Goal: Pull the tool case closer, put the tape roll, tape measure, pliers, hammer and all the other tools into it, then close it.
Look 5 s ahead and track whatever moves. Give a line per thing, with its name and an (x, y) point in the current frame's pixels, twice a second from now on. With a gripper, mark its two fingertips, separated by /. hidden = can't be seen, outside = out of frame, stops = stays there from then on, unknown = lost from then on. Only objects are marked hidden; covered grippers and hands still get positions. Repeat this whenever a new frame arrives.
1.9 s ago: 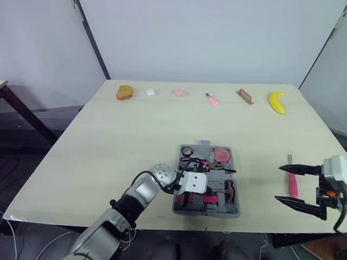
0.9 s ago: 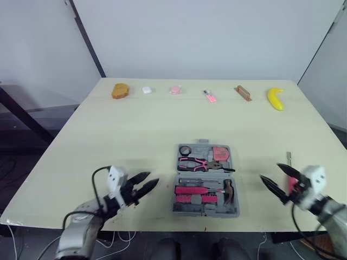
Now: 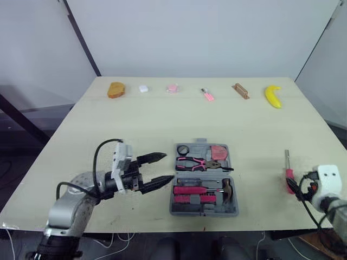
pink-handled screwdriver: (291, 177) (293, 178) (275, 183) (260, 188) (260, 188) (260, 188) (263, 187) (273, 180) (270, 183) (260, 189) (258, 188)
left gripper: (167, 155)/(175, 176) (180, 157)/(185, 184) (185, 161)/(189, 190) (182, 167)/(185, 197) (178, 170)/(182, 199) (177, 172)/(181, 201) (176, 172)/(177, 204) (176, 169)/(174, 202) (176, 166)/(175, 197) stops
right gripper: (301, 178)/(286, 178) (300, 178)/(289, 179) (278, 180)/(270, 181) (266, 182)/(256, 185) (275, 176)/(258, 183) (273, 190)/(252, 181) (269, 188)/(254, 183) (272, 181)/(267, 177) (269, 183)/(265, 180) (260, 183)/(253, 186) (258, 180)/(250, 183)

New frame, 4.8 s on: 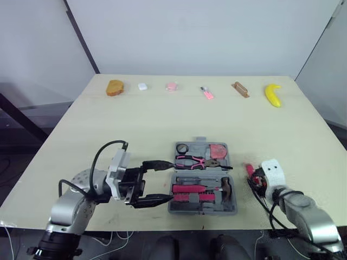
pink-handled screwdriver: (259, 188) (258, 188) (253, 185) (222, 177) (205, 196) (196, 205) stops
left gripper: (176, 165)/(174, 197) (176, 165)/(174, 197) (174, 162)/(171, 193) (161, 161)/(158, 191) (141, 172)/(137, 203) (133, 177)/(127, 209) (133, 177)/(128, 209) (136, 179)/(130, 211) (140, 180)/(135, 210) (143, 178)/(143, 205) (146, 175)/(150, 199)
right gripper: (257, 179)/(249, 182) (259, 181)/(251, 184) (254, 181)/(247, 185) (224, 174)/(220, 184) (211, 192)/(209, 200) (203, 202)/(202, 208) (195, 192)/(193, 205) (191, 196)/(190, 204) (197, 196)/(197, 200) (208, 183)/(207, 189) (219, 171)/(216, 179)

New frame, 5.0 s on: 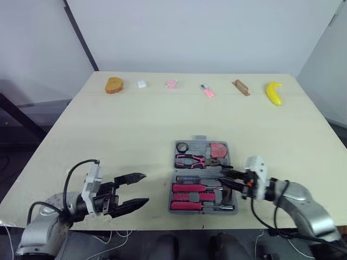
grey tool case: (203, 180) (203, 180) (203, 180) (203, 180) (203, 180) (203, 181) (202, 181) (201, 182) (201, 186) (200, 189) (201, 191)
pink-handled screwdriver: (197, 206) (197, 206) (197, 206) (197, 206) (197, 206) (196, 208) (196, 210) (196, 212) (195, 216) (195, 220) (195, 222)
left gripper: (146, 175)/(150, 199) (128, 183)/(135, 200) (148, 170)/(155, 185) (178, 171)/(178, 174) (175, 166)/(175, 168) (173, 168)/(173, 170) (174, 172)/(174, 174) (174, 176)/(174, 177) (174, 178)/(174, 180) (174, 181)/(174, 183) (174, 182)/(174, 184)
right gripper: (219, 171)/(216, 179) (291, 190)/(279, 206) (271, 170)/(259, 184) (242, 150)/(231, 158) (242, 164)/(240, 168) (237, 170)/(237, 172) (231, 172)/(231, 174) (225, 174)/(225, 176) (225, 177)/(225, 179) (225, 180)/(225, 182) (226, 182)/(226, 184)

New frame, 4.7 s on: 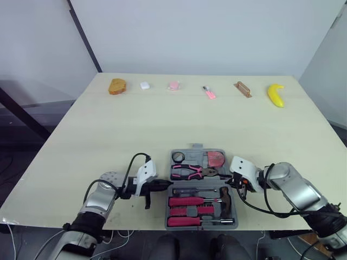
left gripper: (173, 183)/(173, 184) (174, 182)/(174, 184) (176, 182)/(176, 184) (176, 182)/(176, 184) (168, 186)/(168, 188) (137, 188)/(144, 200) (149, 170)/(157, 186) (163, 185)/(167, 195) (176, 200)/(177, 203) (180, 202)/(180, 204) (179, 202)/(179, 205)
right gripper: (225, 181)/(225, 184) (227, 182)/(227, 184) (228, 183)/(228, 185) (228, 183)/(228, 185) (239, 180)/(239, 182) (287, 191)/(281, 203) (288, 185)/(278, 200) (257, 176)/(251, 185) (226, 167)/(224, 171) (215, 166)/(214, 169) (215, 164)/(213, 167)

